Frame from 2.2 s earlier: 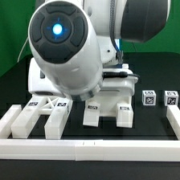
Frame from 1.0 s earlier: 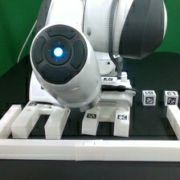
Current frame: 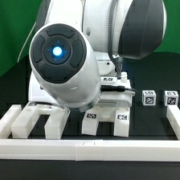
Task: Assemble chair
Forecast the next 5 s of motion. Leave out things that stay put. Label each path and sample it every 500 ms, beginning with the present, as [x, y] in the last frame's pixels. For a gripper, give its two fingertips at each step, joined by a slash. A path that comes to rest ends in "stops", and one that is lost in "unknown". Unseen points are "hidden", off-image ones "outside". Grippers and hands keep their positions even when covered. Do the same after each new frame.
gripper: [71, 103]/[100, 104] [70, 105]/[99, 106] [54, 93]/[86, 92] [39, 83]/[71, 82] [36, 92]/[66, 91] [39, 103]/[68, 103] [35, 106]/[64, 107] [33, 111]/[62, 112] [45, 115]/[74, 115] [50, 115]/[70, 115] [54, 115]/[66, 115]

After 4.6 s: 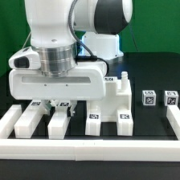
white chair backrest: [48, 111] [47, 108] [45, 91] [52, 62] [72, 57] [88, 59] [104, 61] [111, 63] [109, 65] [108, 65] [107, 66]
gripper: [51, 115]/[70, 115] [54, 115]/[66, 115] [51, 96]/[64, 96] [66, 56]/[80, 55] [79, 56]/[93, 55] [109, 56]/[123, 56] [115, 61]/[128, 61] [120, 63]/[134, 63] [119, 64]/[132, 64] [118, 66]/[132, 66] [117, 66]/[131, 66]

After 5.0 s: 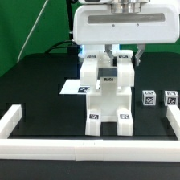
white chair seat: [109, 104] [109, 104] [109, 104] [109, 104] [108, 103] [108, 103] [108, 104] [105, 105] [102, 106] stops
white chair backrest: [107, 66] [111, 66] [109, 66] [109, 65] [108, 65] [107, 72] [107, 79] [105, 81] [102, 84] stops
gripper: [117, 66]/[131, 66] [120, 66]/[134, 66] [119, 65]/[133, 65] [119, 62]/[133, 62] [118, 65]/[132, 64] [118, 71]/[131, 71] [117, 80]/[130, 80] [113, 81]/[126, 81] [104, 81]/[134, 81] [110, 59]/[142, 58] [113, 59]/[144, 58]

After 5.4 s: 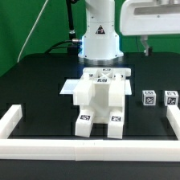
white tagged cube nut: [171, 98] [171, 98] [171, 98] [171, 98] [171, 98] [174, 99] [176, 99] [171, 67] [162, 50] [151, 44] [145, 43]
gripper: [152, 55]/outside [155, 56]/outside [162, 76]/outside [165, 81]/outside [165, 93]/outside [168, 97]/outside [171, 97]/outside [169, 76]/outside [165, 52]/[178, 53] [149, 45]/[162, 44] [138, 41]/[151, 40]

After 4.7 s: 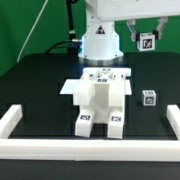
white chair seat: [101, 106] [101, 106] [101, 106] [101, 106] [102, 106] [101, 104] [99, 107] stops
white tagged cube nut: [146, 42] [141, 45] [127, 53] [123, 61] [121, 66] [119, 70] [117, 73] [116, 74] stops
gripper: [140, 41]/[153, 40] [137, 42]/[150, 41] [118, 56]/[131, 55] [116, 59]/[129, 58] [113, 66]/[126, 65] [112, 68]/[125, 68] [110, 71]/[123, 71] [109, 72]/[122, 71] [101, 72]/[131, 71] [100, 71]/[130, 70] [100, 76]/[130, 74]

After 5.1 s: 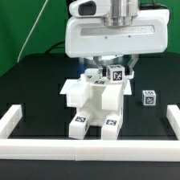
white chair seat: [98, 108] [98, 109] [97, 109] [97, 110] [97, 110] [97, 110] [96, 110] [96, 110] stops
white tagged cube nut: [116, 74] [116, 74] [115, 75] [115, 76] [115, 76] [115, 76] [115, 76] [114, 77] [114, 77] stops
gripper: [103, 76]/[127, 74] [108, 76]/[121, 75] [109, 76]/[120, 78] [111, 76]/[121, 79] [97, 75]/[129, 75] [97, 76]/[128, 74] [106, 76]/[119, 74] [106, 76]/[120, 75] [106, 75]/[120, 76] [108, 75]/[120, 76] [110, 74]/[116, 78]

